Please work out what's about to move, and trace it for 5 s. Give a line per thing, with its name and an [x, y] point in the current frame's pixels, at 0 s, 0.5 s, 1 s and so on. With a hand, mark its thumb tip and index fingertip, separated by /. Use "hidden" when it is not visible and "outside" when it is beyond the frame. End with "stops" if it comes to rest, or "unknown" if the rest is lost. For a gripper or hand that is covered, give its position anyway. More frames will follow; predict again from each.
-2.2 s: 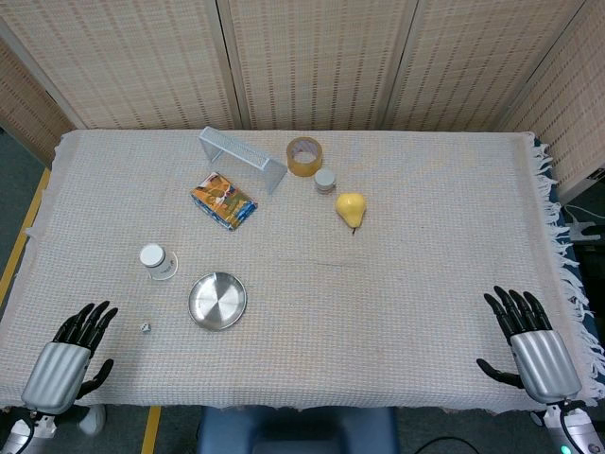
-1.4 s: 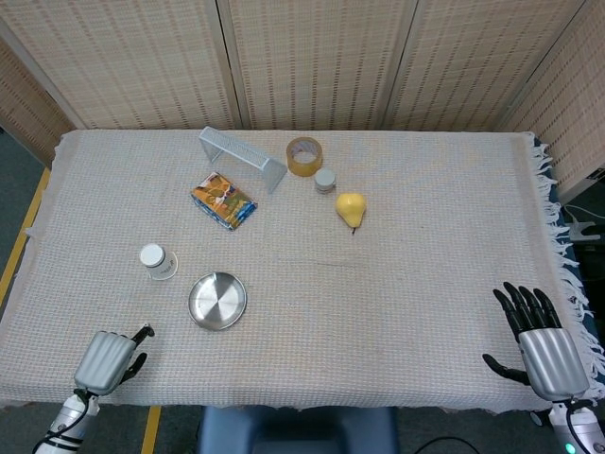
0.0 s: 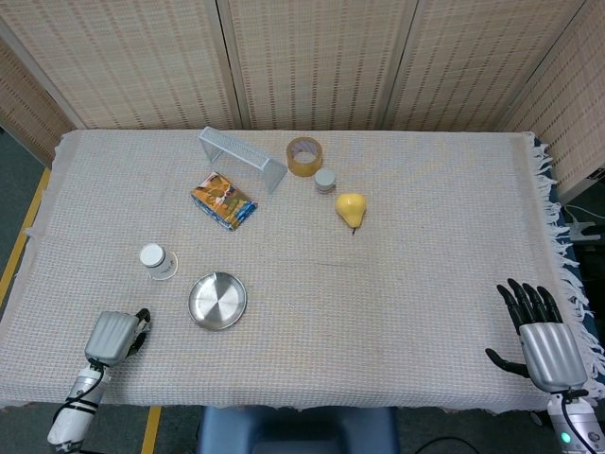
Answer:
small white die: [146, 328] [146, 328] [152, 315] [202, 300] [214, 299] [216, 299] [216, 299] [216, 299] [216, 299] hidden hidden
white paper cup: [159, 262] [159, 262] [159, 262] [159, 262] [159, 262] [159, 262] [159, 262] [159, 262] [160, 263] [188, 280] [210, 295]
left robot hand: [145, 333]/[148, 321] [146, 333]/[148, 323] [152, 320]/[154, 309] [202, 305]/[205, 294] [209, 305]/[214, 290] [187, 291]/[193, 258] [157, 281]/[162, 236] [157, 274]/[164, 237] [158, 272]/[162, 244] [181, 289]/[187, 263] [202, 304]/[209, 279]

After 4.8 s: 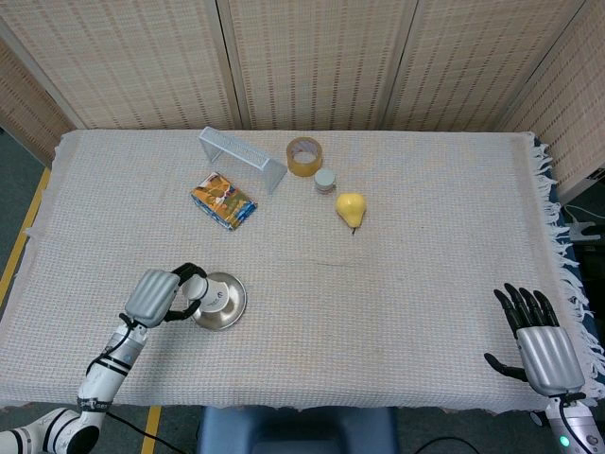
white paper cup: [208, 293] [213, 298] [199, 288] [206, 295] [199, 290] [208, 302] [197, 285] [205, 299] [197, 286] [197, 285] [155, 288]
round steel plate: [217, 301] [217, 301] [211, 299] [212, 300] [208, 296] [211, 299] [207, 293] stops
left robot hand: [199, 302]/[205, 276] [206, 306]/[214, 283] [195, 300]/[202, 274] [200, 306]/[209, 281] [195, 301]/[205, 275] [208, 313]/[217, 288] [196, 295]/[203, 270] [205, 308]/[213, 285] [194, 296]/[202, 272] [194, 295]/[200, 271] [152, 297]/[156, 273]

